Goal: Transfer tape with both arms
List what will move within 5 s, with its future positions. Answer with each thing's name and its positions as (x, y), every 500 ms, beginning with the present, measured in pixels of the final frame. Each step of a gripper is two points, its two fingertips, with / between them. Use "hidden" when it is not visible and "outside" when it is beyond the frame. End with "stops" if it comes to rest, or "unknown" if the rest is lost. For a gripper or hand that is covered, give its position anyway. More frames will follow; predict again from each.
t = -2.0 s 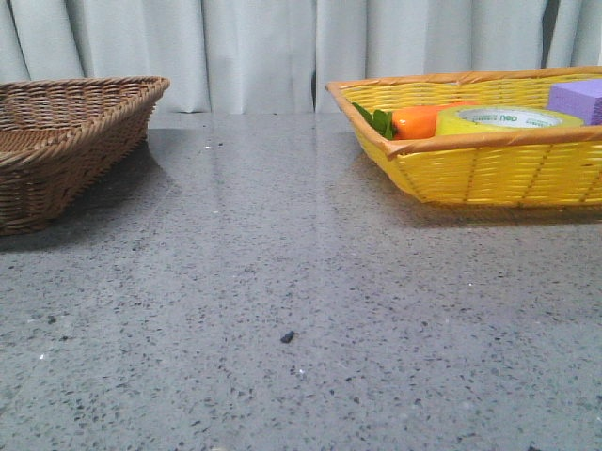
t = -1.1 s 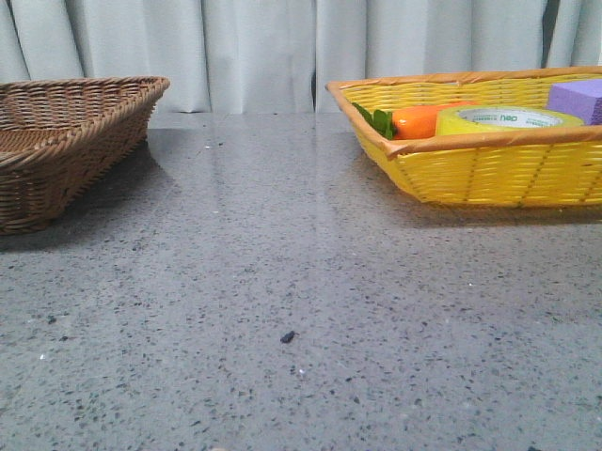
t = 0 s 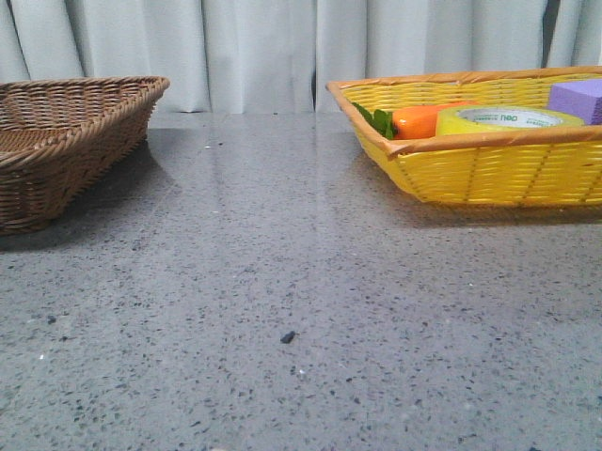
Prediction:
yellow tape roll: (509, 148) (509, 148) (509, 148) (509, 148) (509, 148) (509, 148) (516, 147) (520, 121) (456, 91) (301, 109) (234, 155)
right gripper: outside outside outside outside outside (434, 118)/(499, 116) (436, 153)/(484, 150) (446, 138)/(472, 134) (378, 111)/(405, 106) (222, 136)/(251, 130) (158, 160)/(196, 154)

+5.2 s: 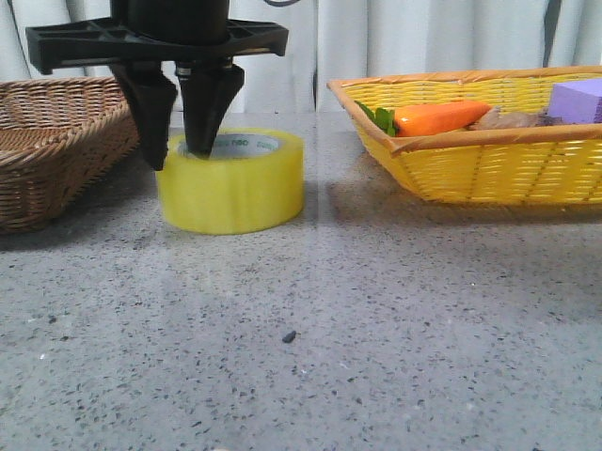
yellow tape roll: (230, 180) (236, 181) (236, 181) (236, 181) (236, 181) (236, 181) (227, 176) (152, 0) (102, 49) (51, 98) (0, 148)
left gripper: outside outside outside outside outside (283, 209)/(241, 186) (282, 204)/(258, 189) outside outside outside (34, 128)/(6, 122)
right gripper: (157, 170)/(200, 163) (163, 39)/(207, 37) outside outside outside outside outside outside outside outside outside

